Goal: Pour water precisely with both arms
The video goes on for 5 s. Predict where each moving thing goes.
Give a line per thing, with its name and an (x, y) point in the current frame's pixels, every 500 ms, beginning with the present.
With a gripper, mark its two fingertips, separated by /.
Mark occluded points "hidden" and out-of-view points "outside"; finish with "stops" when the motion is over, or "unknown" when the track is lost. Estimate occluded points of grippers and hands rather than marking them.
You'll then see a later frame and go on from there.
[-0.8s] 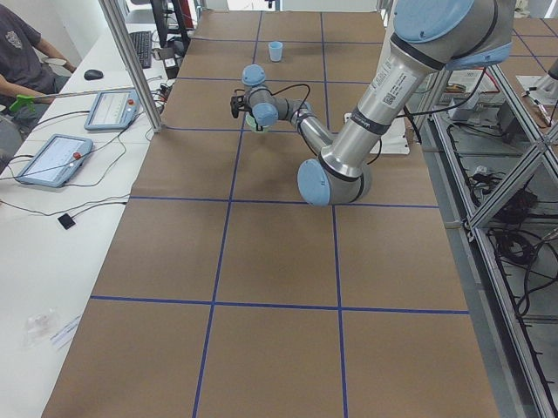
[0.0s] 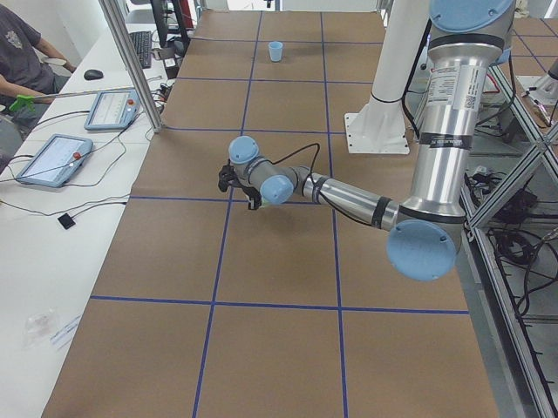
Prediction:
pale green bowl: (262, 197) (259, 233) (259, 238) stops
robot's left gripper: (259, 205)/(259, 205) (257, 243)/(257, 243) (257, 249)/(257, 246) (241, 249)/(245, 225) (222, 262)/(231, 236) (221, 277)/(228, 248) (230, 286)/(234, 255) (244, 288)/(244, 257) (245, 283)/(245, 252) stops
robot's right gripper: (269, 7)/(266, 0) (269, 8)/(266, 1) (269, 8)/(266, 1) (269, 11)/(267, 5) (270, 10)/(268, 3) (272, 4)/outside (278, 3)/outside (278, 3)/outside (282, 1)/outside (282, 5)/outside (279, 13)/(276, 6)

